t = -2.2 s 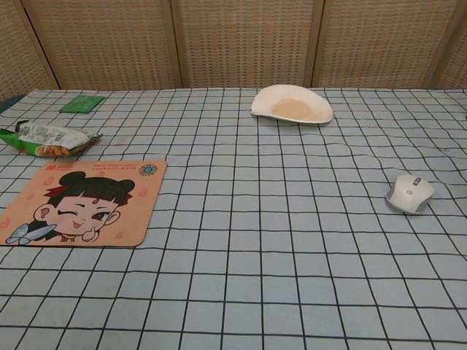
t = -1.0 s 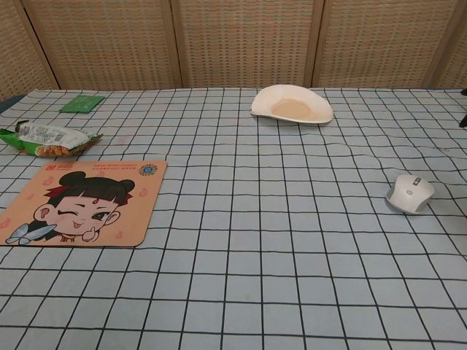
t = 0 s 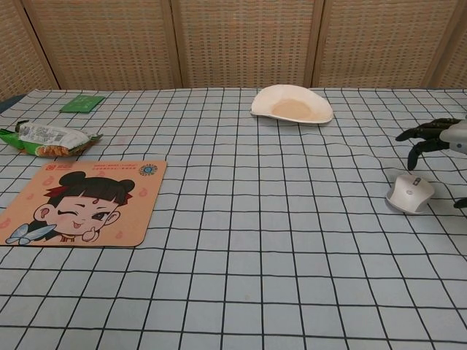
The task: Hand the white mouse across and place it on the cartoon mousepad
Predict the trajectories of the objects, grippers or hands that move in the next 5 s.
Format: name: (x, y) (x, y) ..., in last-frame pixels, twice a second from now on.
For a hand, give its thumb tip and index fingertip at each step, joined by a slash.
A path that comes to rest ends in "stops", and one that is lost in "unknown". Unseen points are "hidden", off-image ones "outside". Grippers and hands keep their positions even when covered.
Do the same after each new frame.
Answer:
white computer mouse: (410, 194) (413, 196) (400, 190) (349, 191) (282, 201) (254, 213) (241, 236) (236, 241) stops
right robot hand: (455, 206)/(410, 169) (435, 213)/(398, 180) (415, 208)/(383, 177) (364, 209)/(331, 180) (299, 218)/(263, 193) (274, 226)/(234, 207) (262, 246)/(220, 230) (265, 246)/(205, 226) (318, 205)/(261, 165) (366, 168)/(323, 110) outside

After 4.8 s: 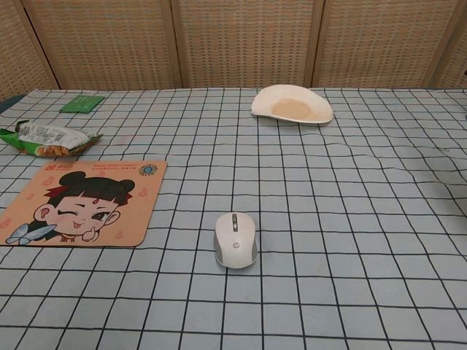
white computer mouse: (236, 240) (236, 240) (236, 240) (236, 240) (236, 240) (230, 238) (217, 233) (170, 202) (97, 198) (68, 208) (91, 206)
left robot hand: outside (47, 159)/(88, 73) (150, 206)/(216, 153) (188, 232)/(257, 195) (205, 247)/(275, 215) (204, 248)/(265, 224) (196, 235)/(241, 223) (149, 203)/(191, 193) (74, 195)/(118, 188) (45, 203)/(89, 198) (69, 203)/(117, 202)

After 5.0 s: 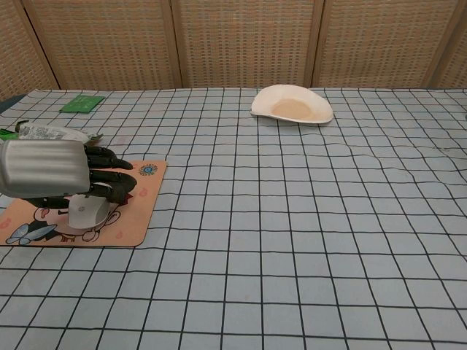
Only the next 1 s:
white computer mouse: (91, 206) (101, 206) (101, 206)
left robot hand: (69, 203)/(117, 202) (58, 172)/(125, 150) (17, 179)/(50, 100)

